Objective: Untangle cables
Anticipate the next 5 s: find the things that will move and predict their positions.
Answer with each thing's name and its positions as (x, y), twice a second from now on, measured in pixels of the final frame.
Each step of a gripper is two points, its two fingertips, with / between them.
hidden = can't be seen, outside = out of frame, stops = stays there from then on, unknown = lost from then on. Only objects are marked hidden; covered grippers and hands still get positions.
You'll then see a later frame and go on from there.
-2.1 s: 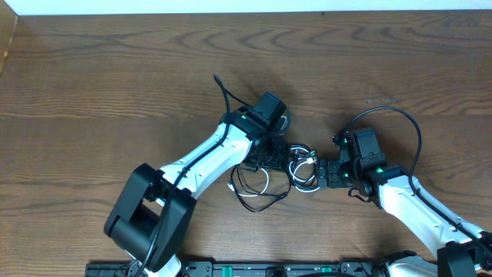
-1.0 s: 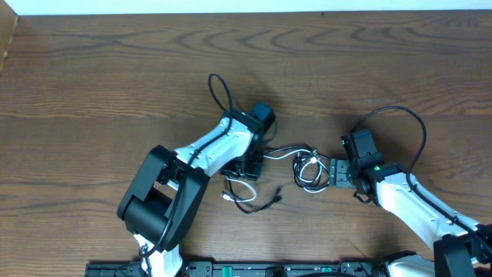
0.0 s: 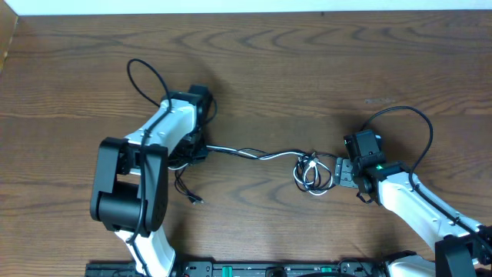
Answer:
white cable: (268, 162) (268, 162) (269, 162) (269, 162) (269, 162) (269, 163) (271, 167) (267, 169) (275, 162) (283, 154) (282, 150)
thin black cable: (317, 171) (317, 171) (316, 171) (314, 170) (313, 170) (313, 170) (313, 175) (306, 179) (308, 171) (310, 163) (311, 154)
thick black cable: (242, 166) (243, 167) (244, 168) (244, 168) (246, 167) (246, 166) (248, 167) (248, 168) (254, 165) (261, 162) (263, 161)
robot's left gripper: (173, 165)/(189, 163) (178, 152)/(198, 147) (235, 143)/(255, 141) (268, 157)/(288, 160) (284, 167)/(303, 172) (289, 167)/(307, 173) (297, 178)/(298, 178) (291, 182)/(292, 183) (296, 172)/(297, 173) (292, 165)/(293, 165) (242, 135)/(244, 136)
robot's right gripper: (343, 172)/(374, 177) (343, 172)/(374, 177) (342, 170)/(375, 175) (334, 167)/(370, 172) (328, 166)/(362, 167) (328, 166)/(362, 167) (326, 166)/(361, 166) (306, 174)/(335, 165) (306, 177)/(332, 168) (333, 173)/(363, 173) (334, 172)/(365, 173)

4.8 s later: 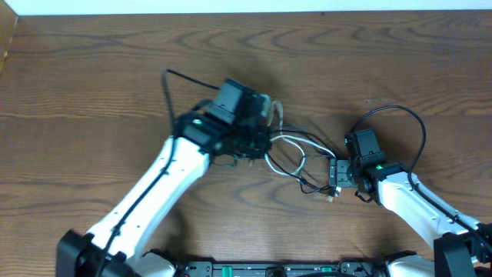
white cable: (288, 150) (275, 150) (261, 150) (258, 154) (269, 164) (276, 170) (278, 167) (264, 163) (241, 158) (245, 155) (256, 154)
thin black cable: (311, 158) (310, 147) (308, 137) (307, 131) (307, 132) (307, 132) (324, 142) (346, 155) (356, 157) (343, 142) (330, 134)
thick black cable: (265, 160) (259, 161) (253, 162) (252, 166) (259, 174) (263, 179) (260, 180) (251, 181) (238, 180) (239, 176) (258, 176)
robot's left gripper: (267, 144)/(268, 144) (196, 118)/(197, 118) (184, 117)/(186, 117) (204, 126)/(205, 125) (230, 146)/(232, 146) (240, 154)/(241, 154) (214, 159)/(215, 159) (158, 154)/(160, 153) (124, 162)/(125, 161) (171, 138)/(172, 137) (210, 142)/(226, 139)
robot's right gripper: (334, 172)/(365, 173) (334, 172)/(365, 173) (336, 170)/(361, 171) (338, 170)/(346, 170) (340, 139)/(342, 139) (335, 163)/(344, 162) (366, 182)/(366, 182) (418, 189)/(418, 189) (430, 192)/(430, 192) (368, 143)/(368, 143) (340, 136)/(340, 136)

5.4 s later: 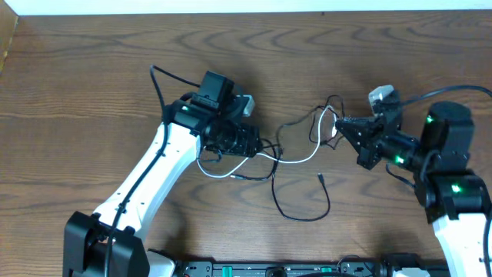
white cable: (265, 154) (259, 160) (258, 163) (259, 157) (261, 151) (268, 151) (266, 153) (243, 153) (224, 153) (218, 154) (219, 153)
thin black cable: (320, 127) (314, 134) (314, 135) (323, 122) (335, 110) (339, 110) (331, 113) (330, 131) (336, 146) (349, 150) (369, 132)
thick black cable: (272, 175) (272, 177) (272, 177) (272, 177) (272, 177) (272, 177) (272, 177) (261, 173) (252, 169) stops
robot's left gripper: (243, 144)/(262, 147) (255, 143)/(276, 148) (273, 148)/(293, 157) (276, 145)/(297, 152) (282, 132)/(304, 132) (297, 133)/(311, 134) (293, 142)/(294, 142) (235, 153)/(236, 153) (206, 145)/(207, 145) (208, 146)/(210, 146) (215, 146)/(216, 145)
robot's right gripper: (337, 124)/(337, 124) (329, 131)/(329, 131) (326, 129)/(326, 129) (334, 106)/(334, 106) (353, 83)/(353, 83) (357, 79)/(357, 79) (352, 82)/(352, 82) (355, 113)/(355, 113) (428, 160)/(428, 160) (425, 166)/(425, 166) (438, 124)/(438, 124)

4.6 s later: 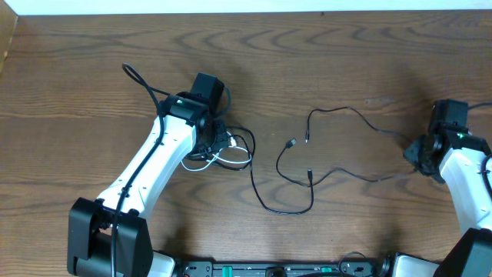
thin black cable: (352, 151) (373, 127) (434, 118) (444, 120) (444, 142) (444, 146) stops
robot's right gripper: (426, 161)/(426, 161) (454, 106)/(454, 106) outside outside outside (397, 104)/(415, 106) (377, 120)/(390, 123) (376, 120)/(388, 124) (379, 120)/(391, 125) (383, 125)/(383, 125) (393, 115)/(393, 115)

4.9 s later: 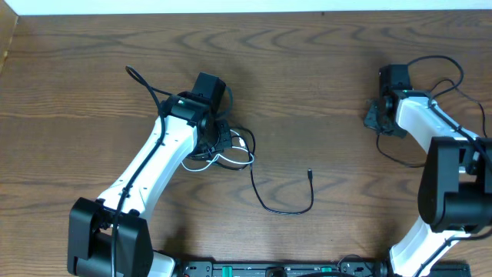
white cable: (220, 153) (220, 154) (221, 153) (229, 145) (236, 136) (241, 126) (238, 122) (236, 121) (274, 133) (287, 132) (322, 138)
thin black cable: (444, 146) (458, 143) (469, 140) stops
robot's left gripper: (216, 146)/(218, 146) (217, 147)/(218, 147) (216, 148)/(218, 148) (219, 146)/(220, 146) (255, 125)/(256, 125) (256, 93)/(257, 93) (248, 78)/(249, 77) (249, 74)/(250, 74) (223, 118)/(238, 113) (223, 151)/(238, 146) (222, 150)/(237, 145)
robot's right gripper: (385, 124)/(385, 124) (488, 85)/(488, 85) outside (466, 105)/(484, 130) (351, 110)/(376, 116) (285, 127)/(304, 109) (259, 128)/(271, 102) (253, 103)/(253, 102) (310, 114)/(310, 114) (339, 116)/(339, 116) (352, 126)/(352, 126)

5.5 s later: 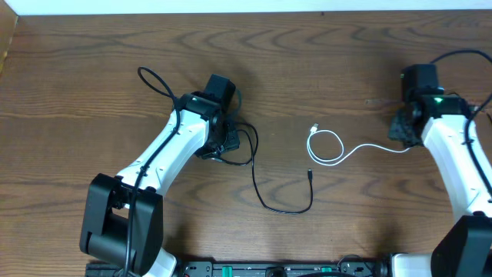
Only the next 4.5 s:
white cable: (361, 145) (359, 148) (359, 148) (357, 150) (358, 145) (374, 106) (409, 91) (456, 110) (469, 128) (467, 120)
robot's right gripper: (416, 135)/(416, 135) (373, 132)/(388, 135) (344, 146)/(363, 148) (339, 166)/(349, 170) (342, 156)/(342, 156) (384, 87)/(384, 87) (466, 61)/(466, 61) outside outside outside

